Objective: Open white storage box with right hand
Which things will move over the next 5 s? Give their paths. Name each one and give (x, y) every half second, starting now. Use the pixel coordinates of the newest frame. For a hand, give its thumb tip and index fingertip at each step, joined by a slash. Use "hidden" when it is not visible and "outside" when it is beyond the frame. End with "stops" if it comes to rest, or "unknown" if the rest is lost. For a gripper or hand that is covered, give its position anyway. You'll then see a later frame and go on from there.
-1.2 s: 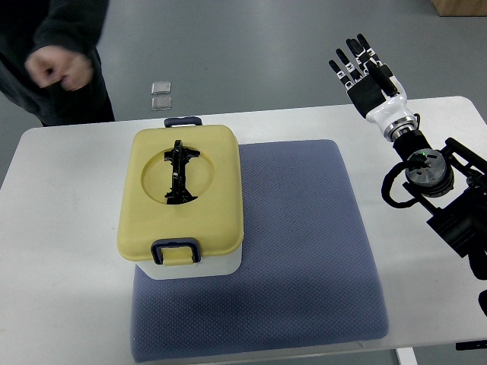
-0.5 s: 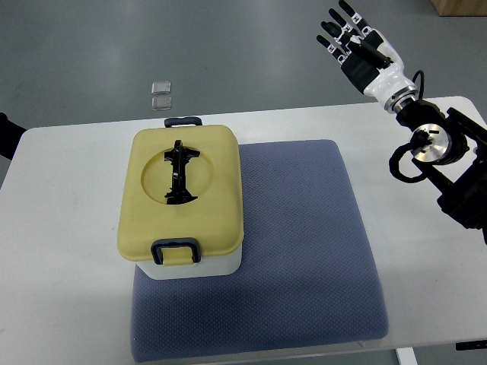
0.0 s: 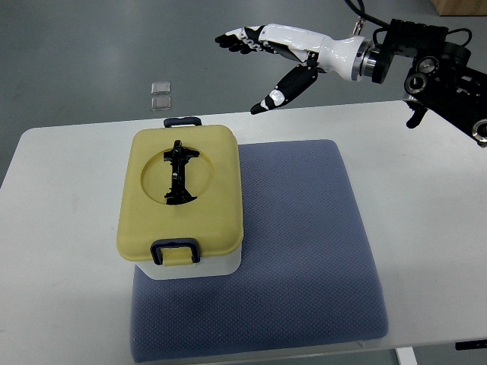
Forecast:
yellow lid with black handle: (181, 191) (181, 191) (180, 191) (167, 186) (162, 156) (231, 121) (304, 140) (328, 176) (319, 192) (313, 208) (314, 216)
white and black robot hand: (253, 111)/(217, 40) (215, 152)/(160, 97) (184, 176)/(119, 135) (171, 164)/(128, 146) (181, 122)/(151, 115) (249, 85)/(221, 78) (318, 110)/(296, 104) (345, 150)/(328, 146) (335, 169)/(316, 164) (322, 190)/(291, 170) (329, 198)/(283, 153)

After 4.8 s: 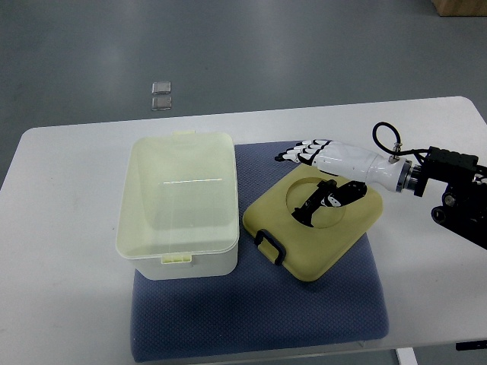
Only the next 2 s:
white and black robot hand: (322, 203)/(276, 159) (339, 190)/(293, 144) (337, 56)/(328, 41) (370, 31)/(357, 7) (367, 55)/(350, 31)

